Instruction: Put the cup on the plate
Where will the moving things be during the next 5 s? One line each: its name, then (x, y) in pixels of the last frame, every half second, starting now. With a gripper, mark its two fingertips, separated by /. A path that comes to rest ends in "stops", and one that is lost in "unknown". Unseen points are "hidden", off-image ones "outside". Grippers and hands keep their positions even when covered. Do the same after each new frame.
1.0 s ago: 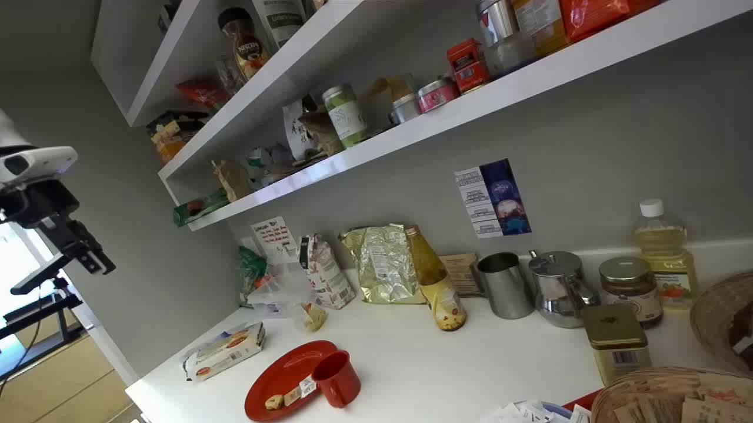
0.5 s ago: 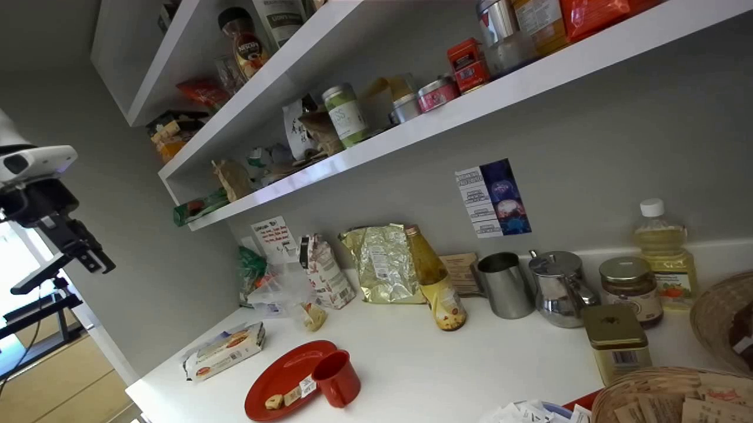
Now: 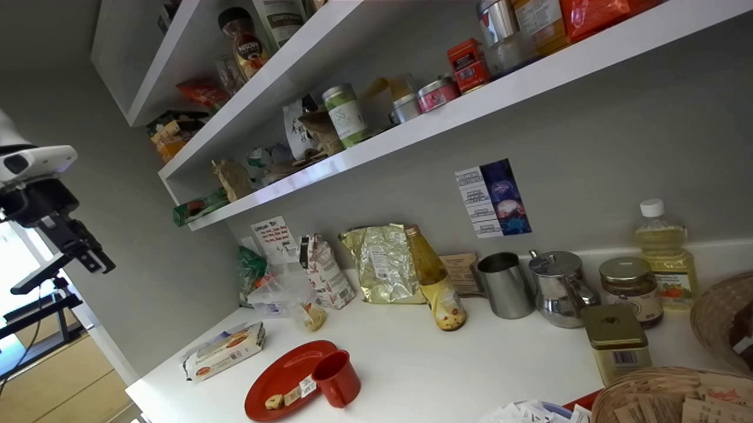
gripper: (103, 271)/(113, 269) (119, 258)/(128, 256) (205, 248)/(204, 242) (279, 282)/(270, 272) (312, 301)/(301, 290) (310, 338)/(299, 326) (318, 360)/(306, 348) (336, 368)/(327, 354) (345, 363)/(336, 350) (346, 377)/(337, 363) (345, 382)/(336, 368)

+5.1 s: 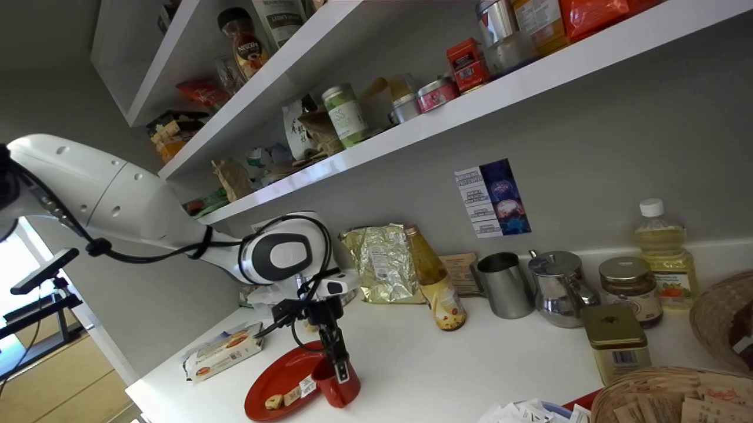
red cup: (337, 378) (337, 378) (336, 379) (332, 367) (316, 345) (280, 341) (252, 343) (258, 354) (273, 358) (280, 362) (280, 365)
gripper: (345, 383)/(335, 369) (342, 393)/(336, 384) (338, 386)/(337, 384) (337, 377)/(335, 375) (322, 333)/(320, 332) (281, 316)/(279, 316) (256, 338)/(254, 338) (261, 351)/(259, 352) (281, 351)/(279, 351) (287, 359)/(285, 359) (286, 358)/(284, 359)

